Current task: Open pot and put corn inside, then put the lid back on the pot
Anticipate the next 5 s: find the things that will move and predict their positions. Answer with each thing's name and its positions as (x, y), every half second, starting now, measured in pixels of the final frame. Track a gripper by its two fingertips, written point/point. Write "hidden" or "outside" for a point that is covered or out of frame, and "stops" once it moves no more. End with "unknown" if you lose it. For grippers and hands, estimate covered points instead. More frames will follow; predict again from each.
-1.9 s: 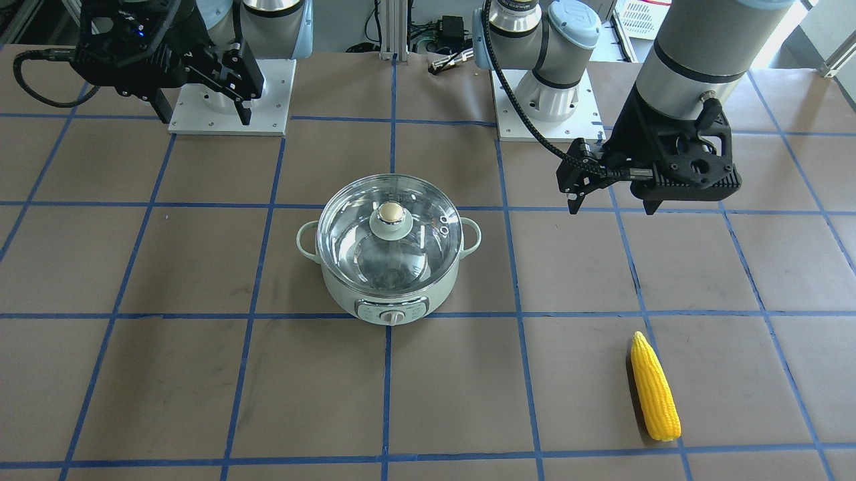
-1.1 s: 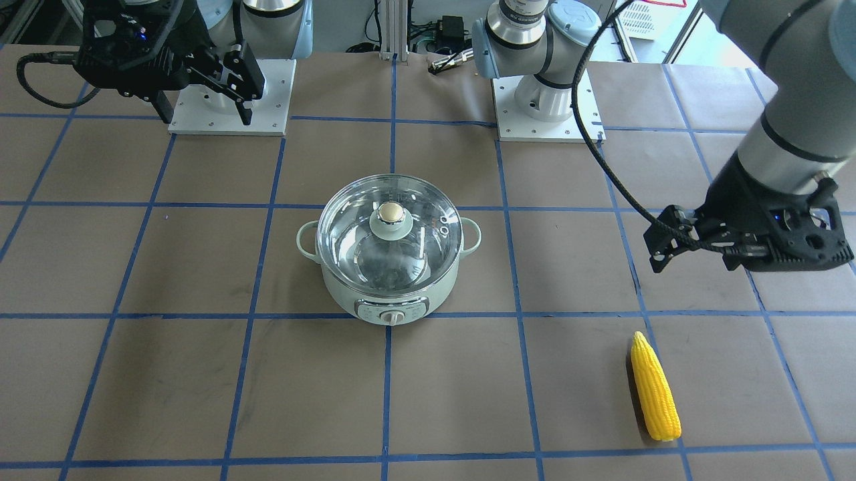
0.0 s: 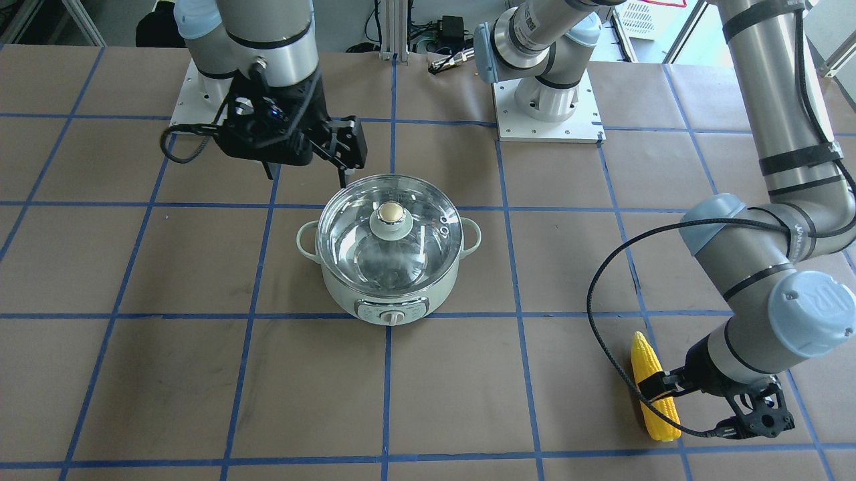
glass pot lid: (389, 231) (389, 231) (389, 231) (389, 231) (379, 226) (307, 193) (236, 159) (181, 133) stops
yellow corn cob: (654, 387) (654, 387) (654, 387) (653, 387) (641, 380) (600, 348) (559, 316) (505, 278) (429, 234) (404, 213) (391, 233)
robot's left gripper: (699, 387)/(649, 398) (687, 402)/(641, 416) (680, 402)/(634, 414) (676, 405)/(629, 412) (660, 410)/(635, 414) (678, 395)/(652, 399) (640, 364)/(618, 369) (515, 300)/(492, 305) (432, 248)/(410, 251) (419, 237)/(399, 242) (402, 245)/(383, 249)
robot's right gripper: (341, 190)/(274, 181) (407, 221)/(348, 211) (414, 233)/(361, 224) (406, 235)/(367, 228) (401, 234)/(373, 230) (365, 209)/(333, 204) (251, 150)/(214, 148) (190, 126)/(151, 124) stops

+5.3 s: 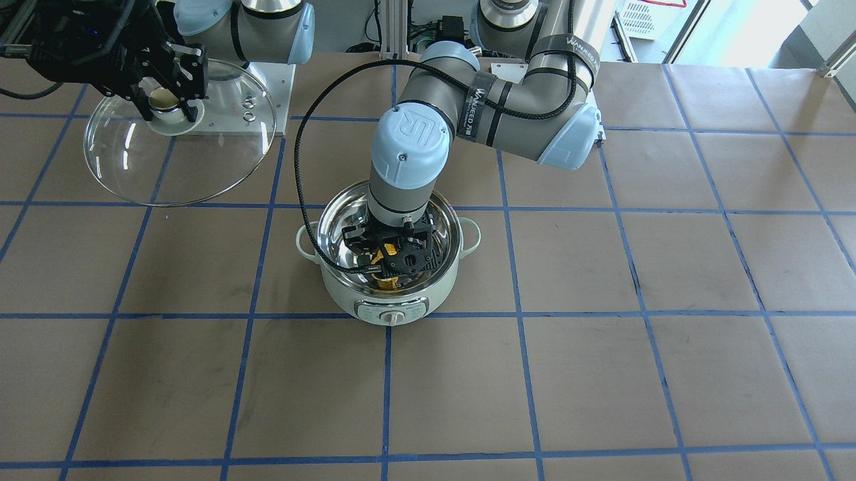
glass pot lid: (181, 132) (181, 132) (185, 135) (256, 167) (326, 199) (386, 227) (393, 230) stops
robot's left gripper: (394, 254)/(374, 258) (418, 240)/(367, 250) (493, 245)/(433, 254) (626, 232)/(562, 246) (666, 225)/(600, 232) (661, 224)/(595, 230) (645, 225)/(580, 229) stops
robot's right gripper: (190, 124)/(151, 122) (190, 124)/(151, 123) (190, 125)/(151, 123) (201, 140)/(163, 137) (332, 201)/(298, 196) (402, 224)/(372, 220) (408, 229)/(379, 226) (406, 233)/(377, 229) stops

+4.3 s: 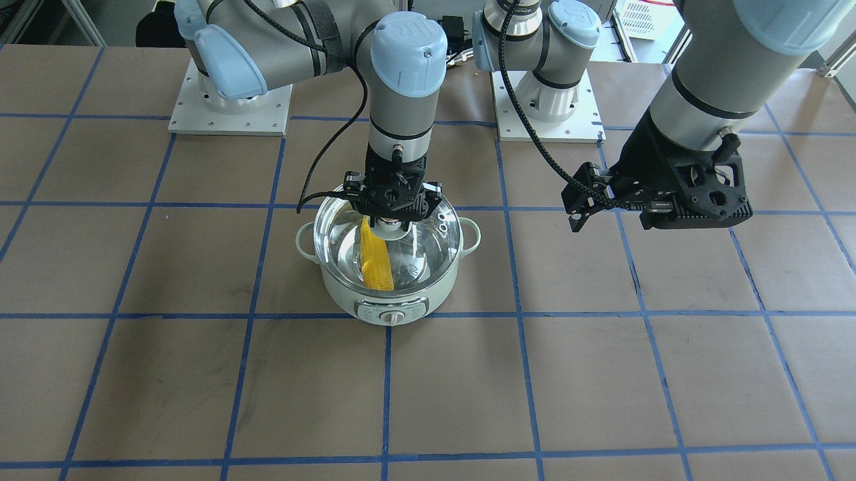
robot's right gripper: (402, 235)/(373, 231) (403, 236)/(374, 233) (404, 236)/(375, 233) (405, 236)/(376, 233) (412, 235)/(367, 230) (416, 234)/(362, 228) (407, 236)/(370, 231) (402, 235)/(373, 232) (402, 237)/(373, 233) (410, 234)/(360, 228) (360, 205)/(298, 199)

